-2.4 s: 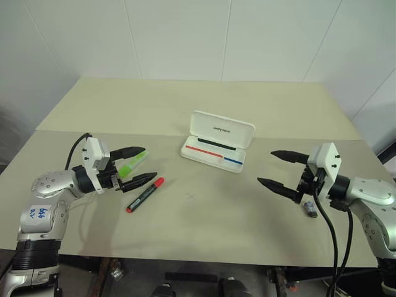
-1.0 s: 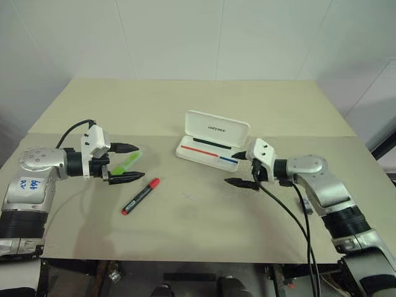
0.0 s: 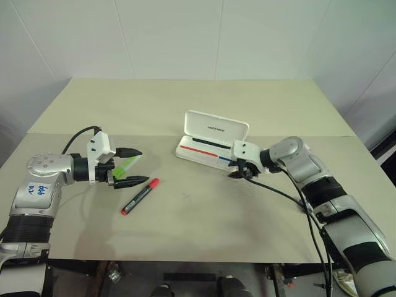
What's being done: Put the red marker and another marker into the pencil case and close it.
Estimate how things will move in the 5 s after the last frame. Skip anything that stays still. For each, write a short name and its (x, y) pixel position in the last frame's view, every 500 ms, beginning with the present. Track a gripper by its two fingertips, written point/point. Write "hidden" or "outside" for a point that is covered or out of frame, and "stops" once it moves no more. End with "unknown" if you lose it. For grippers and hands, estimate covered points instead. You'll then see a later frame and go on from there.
white pencil case: (212, 141) (217, 148) (222, 157) (222, 183) (230, 188) (230, 188) (229, 185) stops
left gripper: (142, 153)/(150, 178) (144, 154)/(151, 178) (146, 155)/(154, 179) (151, 157)/(157, 181) (152, 158)/(159, 181) (153, 158)/(160, 181) (154, 158)/(161, 182) (151, 161)/(158, 185) (141, 171)/(151, 194) (133, 177)/(148, 196) (130, 181)/(148, 197)
right gripper: (228, 165)/(228, 176) (236, 174)/(234, 179) (244, 185)/(244, 189) (247, 213)/(247, 218) (257, 217)/(257, 221) (258, 215)/(258, 219) (253, 203)/(257, 228) (252, 200)/(257, 232) (251, 183)/(250, 214) (250, 173)/(245, 204) (246, 167)/(240, 199)

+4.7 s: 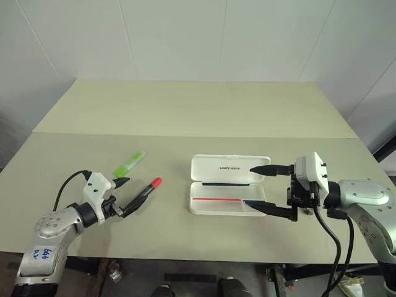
black marker with red cap: (142, 196) (145, 195) (140, 190) (144, 186) (152, 182) (184, 191) (213, 184) (221, 188) (226, 189) stops
left gripper: (130, 179)/(147, 196) (130, 183)/(149, 197) (137, 186)/(146, 191) (143, 184)/(149, 189) (150, 179)/(154, 186) (184, 188)/(184, 196) (212, 181)/(213, 189) (220, 180)/(223, 197) (228, 176)/(232, 203) (205, 176)/(211, 203) (160, 175)/(170, 197)
right gripper: (250, 170)/(244, 200) (243, 165)/(238, 198) (241, 159)/(234, 192) (244, 161)/(237, 193) (247, 161)/(239, 193) (272, 171)/(262, 202) (279, 179)/(267, 211) (277, 176)/(264, 208) (274, 174)/(260, 205) (265, 170)/(253, 202) (256, 165)/(247, 197)

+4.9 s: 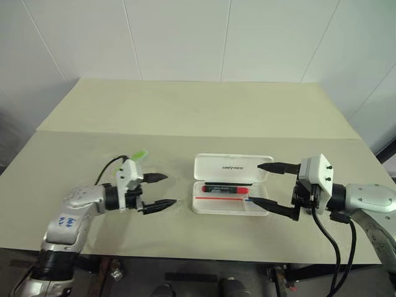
green highlighter: (133, 163) (133, 163) (133, 163) (133, 163) (135, 163) (142, 167) (166, 180) (189, 193) (212, 201) (221, 199) (222, 202)
left gripper: (168, 177)/(177, 200) (127, 166)/(144, 183) (126, 163)/(144, 178) (122, 160)/(140, 173) (129, 161)/(142, 170) (135, 167)/(143, 172) (158, 179)/(164, 187) (183, 189)/(185, 202) (206, 195)/(207, 208) (214, 192)/(216, 205) (216, 195)/(217, 208)
right gripper: (257, 166)/(248, 198) (249, 160)/(244, 194) (248, 163)/(242, 197) (249, 162)/(243, 196) (250, 161)/(243, 196) (251, 161)/(244, 195) (255, 165)/(246, 198) (265, 172)/(255, 203) (273, 177)/(261, 210) (274, 177)/(261, 209) (276, 174)/(262, 206)

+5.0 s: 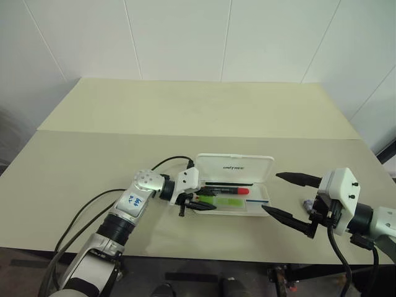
small blue-grey eraser: (310, 208) (310, 208) (310, 208) (310, 206) (314, 205) (313, 205) (299, 204) (279, 202) (258, 201) (257, 201) (256, 206)
left gripper: (216, 195)/(217, 208) (220, 186)/(220, 213) (205, 184)/(204, 213) (189, 166)/(191, 195) (190, 163)/(192, 192) (192, 162)/(194, 191) (190, 163)/(193, 193) (187, 166)/(190, 195) (184, 169)/(187, 198) (183, 169)/(186, 199) (183, 169)/(186, 194)
right gripper: (276, 174)/(262, 206) (273, 172)/(258, 203) (303, 193)/(279, 206) (314, 208)/(288, 213) (318, 206)/(295, 208) (313, 203)/(304, 203) (299, 201)/(294, 202) (279, 199)/(274, 204) (258, 197)/(255, 205) (255, 196)/(254, 206) (260, 184)/(258, 205)

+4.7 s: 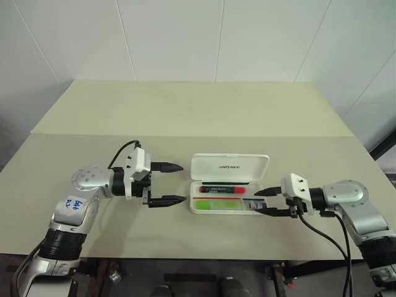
white pencil case: (230, 184) (230, 184) (230, 184) (232, 184) (233, 184) (234, 186) (234, 187) (233, 184) (233, 184) (234, 190) (234, 196)
left gripper: (183, 169)/(186, 199) (183, 170)/(185, 190) (183, 164)/(185, 176) (185, 148)/(186, 152) (192, 147)/(193, 149) (200, 153)/(200, 155) (204, 163)/(204, 165) (206, 160)/(206, 162) (196, 148)/(196, 150) (200, 159)/(200, 161) (208, 175)/(207, 177)
right gripper: (254, 194)/(255, 210) (264, 178)/(260, 202) (273, 167)/(266, 197) (281, 166)/(272, 195) (285, 166)/(275, 195) (287, 168)/(276, 196) (291, 170)/(280, 197) (293, 172)/(281, 198) (293, 172)/(280, 198) stops

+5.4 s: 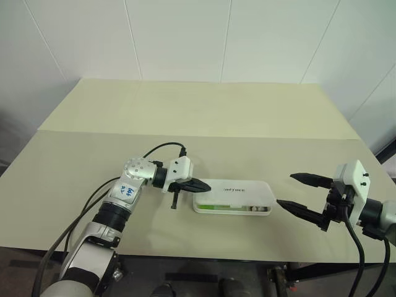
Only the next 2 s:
left gripper: (211, 188)/(210, 190) (218, 195)/(217, 197) (205, 179)/(207, 187) (189, 158)/(194, 174) (171, 142)/(179, 166)
right gripper: (290, 175)/(276, 200) (289, 175)/(274, 198) (286, 171)/(271, 195) (282, 166)/(267, 191) (278, 162)/(265, 187)

